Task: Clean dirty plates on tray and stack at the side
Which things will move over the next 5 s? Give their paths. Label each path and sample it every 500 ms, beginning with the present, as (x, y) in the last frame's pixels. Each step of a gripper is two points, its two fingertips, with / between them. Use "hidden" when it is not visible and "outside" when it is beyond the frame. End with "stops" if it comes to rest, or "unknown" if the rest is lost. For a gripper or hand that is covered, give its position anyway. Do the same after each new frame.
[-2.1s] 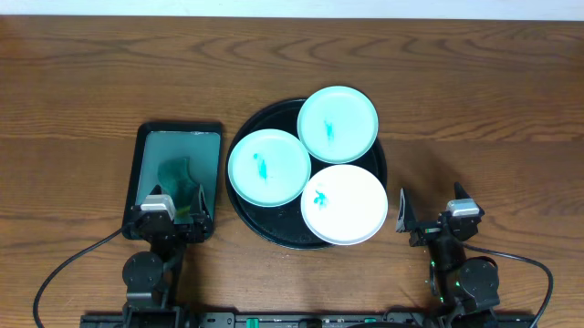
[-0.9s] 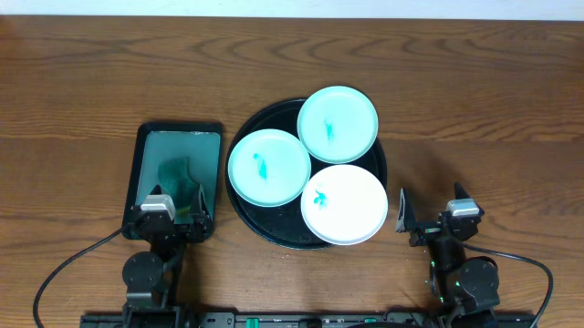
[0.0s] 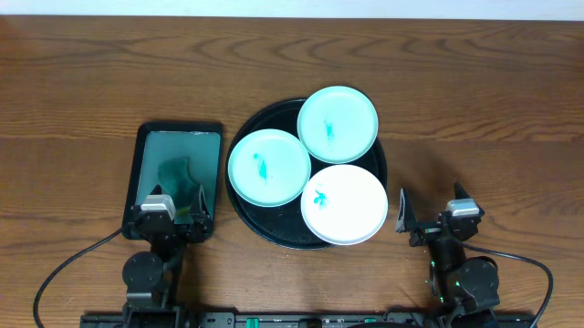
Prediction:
robot's left gripper: (161, 188)/(199, 186) (189, 196)/(222, 195) (186, 180)/(221, 171) (197, 185)/(230, 174) (199, 183)/(231, 172) (198, 178)/(230, 168) (171, 181)/(205, 167) (148, 178)/(185, 164) (167, 219)/(204, 205) (163, 192)/(202, 180) (165, 193)/(203, 181)
robot's right gripper: (404, 189)/(452, 184) (403, 189)/(452, 184) (402, 190)/(451, 184) (403, 189)/(452, 183) (383, 199)/(429, 181) (342, 159)/(380, 147) (311, 171)/(348, 162) (306, 169)/(341, 158) (299, 155)/(336, 141) (297, 134)/(336, 119) (294, 138)/(322, 129)

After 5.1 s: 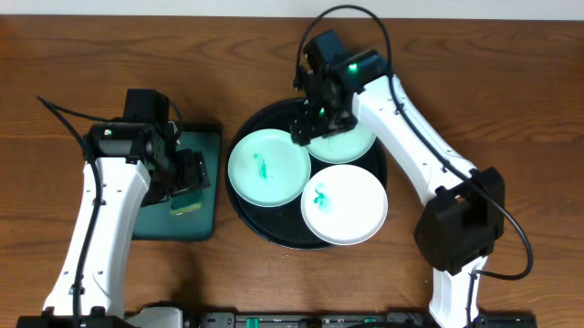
green and yellow sponge: (180, 186) (180, 186) (180, 186) (180, 186) (180, 186) (182, 186) hidden hidden hidden hidden (176, 146)
robot's left gripper: (165, 193)/(203, 181) (165, 193)/(203, 181) (165, 193)/(203, 181) (167, 191)/(200, 181) (156, 177)/(177, 170) (169, 189)/(188, 182) (179, 184)/(180, 184) (180, 163)/(182, 163) (148, 124)/(151, 124) (147, 125)/(149, 124) (167, 145)/(170, 144)
robot's right gripper: (294, 143)/(323, 135) (293, 175)/(317, 171) (297, 165)/(309, 164) (307, 167)/(307, 167) stops

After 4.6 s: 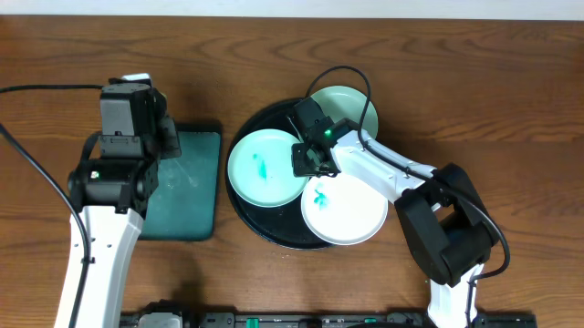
green and yellow sponge: hidden (176, 146) (237, 151) (255, 159) (273, 167) (287, 169) (281, 162) (255, 165) (249, 185) (263, 189) (263, 180)
mint green plate: (268, 168) (268, 168) (268, 168) (268, 168) (268, 168) (268, 168) (268, 168) (265, 173) (264, 184) (268, 187) (266, 182)
mint green plate: (338, 125) (338, 125) (338, 125) (338, 125) (338, 125) (338, 125) (338, 125) (330, 124) (317, 123) (317, 122) (322, 123)
white plate: (344, 204) (344, 204) (344, 204) (344, 204) (344, 204) (344, 204) (344, 204) (344, 203) (348, 198) stops
robot's left gripper: (147, 125)/(150, 125) (179, 151)/(181, 150) (236, 152)/(238, 151) (251, 169)/(253, 168) (281, 171)/(282, 170) (294, 163)/(295, 162) (278, 156)/(279, 156) (236, 166)/(238, 166) (242, 187)/(244, 186) (285, 190)/(287, 190) (289, 178)/(290, 178)

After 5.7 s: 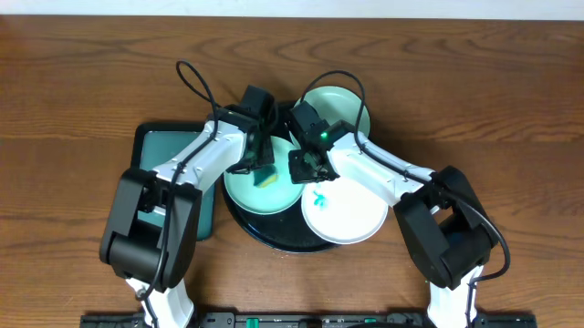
green and yellow sponge: (263, 167) (225, 161) (182, 159) (183, 177) (182, 183) stops
mint green plate: (264, 175) (264, 175) (264, 175) (264, 175) (264, 175) (267, 168) (273, 156) (278, 145) (288, 148) (282, 147) (287, 141)
robot's left gripper: (248, 161)/(250, 161) (216, 156)/(218, 156) (169, 155)/(171, 154) (175, 179)/(178, 177) (161, 181)/(190, 168) (162, 172)/(199, 157) (161, 174)/(199, 159) (160, 182)/(198, 167) (158, 178)/(197, 163) (145, 179)/(182, 162) (127, 174)/(162, 151)
robot's right gripper: (306, 175)/(306, 175) (306, 175)/(306, 175) (306, 175)/(306, 175) (305, 175)/(305, 175) (305, 175)/(305, 175) (305, 173)/(305, 173) (318, 166)/(318, 166) (320, 142)/(320, 142) (322, 135)/(322, 135) (314, 127)/(314, 127) (307, 128)/(307, 128)

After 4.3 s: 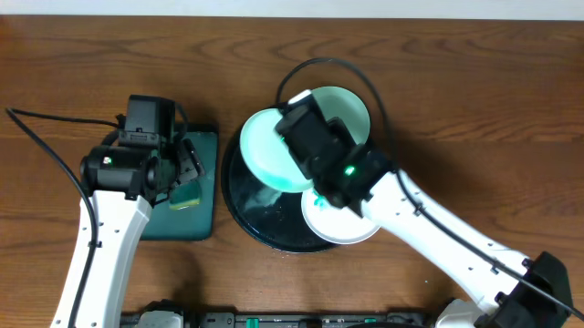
mint green plate: (283, 150) (280, 141) (297, 139) (297, 141) (303, 134) (308, 124) (330, 105) (456, 95) (478, 116) (476, 123) (476, 123)
robot's left gripper: (150, 179)/(188, 163) (135, 176)/(171, 155) (128, 175)/(162, 152) (132, 176)/(166, 153) (132, 177)/(166, 154) (134, 178)/(168, 156) (135, 178)/(168, 156) (136, 178)/(170, 156) stops
robot's right gripper: (319, 132)/(319, 132) (304, 128)/(304, 128) (309, 130)/(309, 130) (307, 132)/(307, 132) (310, 127)/(310, 127) (303, 139)/(303, 139) (376, 103)/(376, 103) (508, 117)/(508, 117) (509, 145)/(509, 145) (504, 112)/(532, 143) (445, 83)/(472, 91)

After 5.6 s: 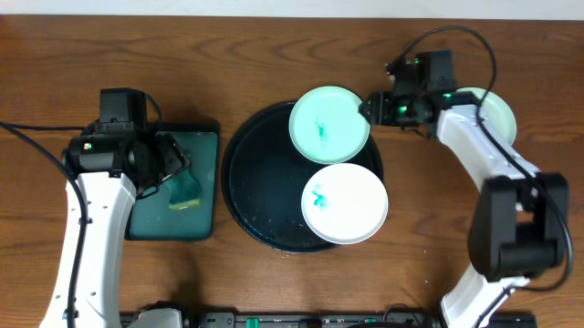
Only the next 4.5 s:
green and yellow sponge: (182, 182) (182, 182) (182, 182) (182, 182) (182, 182) (182, 182) (183, 177) (177, 149) (182, 133) (229, 132)
mint green plate: (329, 125) (323, 126) (314, 128) (305, 136) (307, 140) (308, 142) stops
white plate: (345, 203) (345, 203) (345, 203) (345, 205) (344, 210) (344, 214) (342, 215) stops
robot's left gripper: (143, 182)/(176, 160) (143, 182)/(176, 160) (143, 182)/(177, 160) (143, 183)/(177, 161) (146, 180)/(165, 167) (167, 186)/(182, 178) (181, 181)/(183, 180) (167, 145)/(169, 145) (172, 139)/(174, 138) (226, 134)/(228, 134)
robot's right gripper: (358, 109)/(376, 110) (348, 113)/(361, 115) (348, 113)/(348, 113) (337, 139)/(337, 139) (344, 142)/(344, 142) stops

